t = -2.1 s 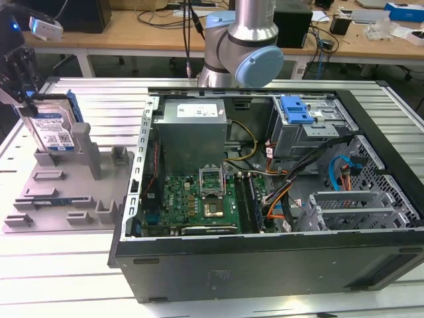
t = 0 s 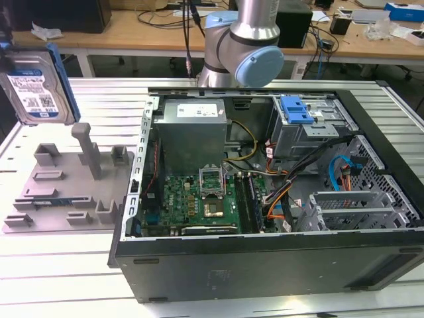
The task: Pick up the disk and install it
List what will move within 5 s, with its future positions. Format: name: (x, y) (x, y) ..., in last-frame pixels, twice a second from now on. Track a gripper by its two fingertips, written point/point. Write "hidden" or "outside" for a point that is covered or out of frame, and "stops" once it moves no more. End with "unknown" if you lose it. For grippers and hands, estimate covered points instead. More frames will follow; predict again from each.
hard disk in blue caddy: (38, 86) (33, 75) (27, 61) (22, 50) (18, 41) (22, 43) (28, 46) (38, 50) (48, 54) (58, 59) (67, 63)
gripper: (11, 68)/(3, 76) (5, 57)/outside outside outside outside outside outside (5, 27)/outside (19, 30)/(10, 38) (30, 33)/(22, 41) (40, 36)/(32, 45)

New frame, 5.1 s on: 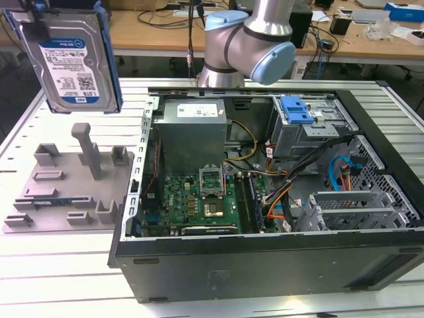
hard disk in blue caddy: (69, 64) (78, 68) (91, 73) (101, 77) (114, 81) (131, 86) (149, 91) (167, 96) (184, 100) (201, 104) (221, 109)
gripper: (42, 37)/(34, 45) (52, 41)/(45, 50) (66, 47)/(59, 56) (77, 51)/(70, 60) (87, 54)/(81, 64) (102, 59)/(97, 69) (117, 62)/(113, 73) (136, 67)/(133, 79) (155, 72)/(154, 84) (171, 76)/(171, 88) (191, 80)/(191, 93)

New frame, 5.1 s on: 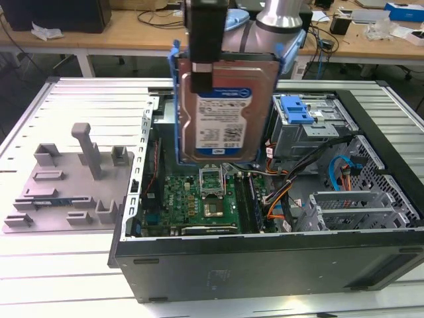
hard disk in blue caddy: (225, 110) (249, 115) (266, 118) (272, 119) (277, 120) (282, 121) (288, 122) (297, 123) (306, 125) (314, 127) (323, 129)
gripper: (194, 81)/(195, 94) (216, 85)/(218, 98) (248, 90)/(253, 104) (257, 91)/(262, 105) (257, 91)/(262, 105) (257, 91)/(262, 105) (257, 91)/(262, 105) (258, 91)/(263, 106) (265, 95)/(271, 111) (282, 96)/(289, 113) (296, 97)/(304, 114)

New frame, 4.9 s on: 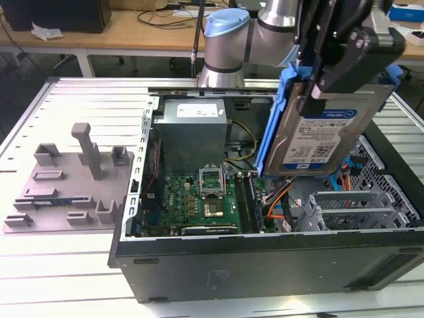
hard disk in blue caddy: (321, 129) (332, 130) (343, 132) (353, 134) (363, 135) (369, 136) (375, 137) (381, 139) (387, 142) stops
gripper: (294, 97)/(302, 114) (304, 99)/(312, 115) (314, 101)/(323, 117) (326, 103)/(335, 119) (342, 106)/(353, 122) (356, 109)/(368, 125) (358, 109)/(370, 125) (359, 108)/(371, 125) (365, 113)/(377, 130) (374, 114)/(386, 132) (373, 115)/(385, 131)

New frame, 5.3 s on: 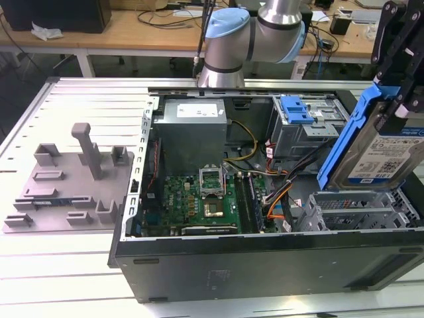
hard disk in blue caddy: (391, 142) (391, 143) (392, 143) (392, 143) (392, 144) (392, 144) (392, 146) (392, 147) (392, 148) (391, 150) (390, 153)
gripper: (372, 114)/(383, 130) (372, 114)/(383, 130) (372, 114)/(384, 131) (372, 115)/(384, 131) (372, 115)/(384, 132) (372, 116)/(384, 132) (372, 117)/(384, 133) (372, 118)/(385, 135) (372, 120)/(384, 137) (371, 123)/(383, 139) (369, 125)/(381, 142)

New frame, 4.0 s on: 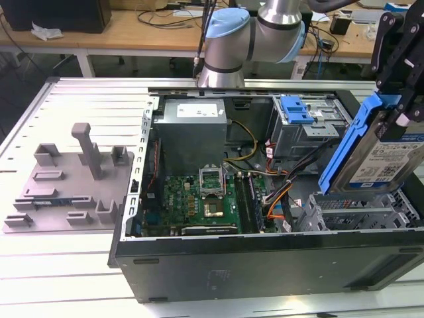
hard disk in blue caddy: (392, 148) (391, 150) (390, 153) (389, 155) (388, 157) (387, 159) (386, 161) (385, 163) (384, 166) (383, 168) (381, 172)
gripper: (372, 120)/(384, 137) (371, 123)/(383, 139) (369, 125)/(381, 142) (369, 128)/(380, 144) (368, 129)/(379, 146) (367, 132)/(379, 148) (367, 134)/(379, 151) (367, 137)/(378, 154) (366, 139)/(377, 156) (364, 142)/(375, 159) (362, 146)/(373, 163)

